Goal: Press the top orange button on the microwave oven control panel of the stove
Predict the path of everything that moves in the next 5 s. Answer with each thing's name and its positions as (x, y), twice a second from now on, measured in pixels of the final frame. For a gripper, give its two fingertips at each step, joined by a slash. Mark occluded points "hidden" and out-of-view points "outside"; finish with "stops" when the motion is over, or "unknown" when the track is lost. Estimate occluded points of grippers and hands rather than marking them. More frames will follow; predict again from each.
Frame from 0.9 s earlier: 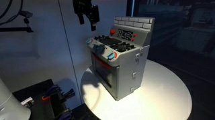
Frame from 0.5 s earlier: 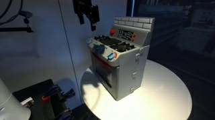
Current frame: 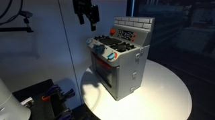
gripper: (93, 31)/(83, 25) (100, 29)/(90, 24) (115, 27)/(106, 23) (127, 28)/(118, 24) (132, 28)/(123, 25) (132, 30)/(123, 26) (136, 34)/(126, 30) (138, 39)/(128, 34) (141, 38)/(131, 34) (141, 40)/(132, 36) (140, 41)/(131, 37)

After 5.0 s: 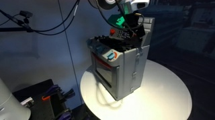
gripper: (140, 41)/(131, 37) (141, 40)/(132, 35) (141, 41)/(132, 36) (141, 42)/(132, 37) (142, 42)/(133, 37) (142, 42)/(133, 37) (142, 42)/(133, 37) (140, 41)/(131, 36) (133, 41)/(125, 36) (126, 41)/(117, 37) (117, 37)/(109, 34)

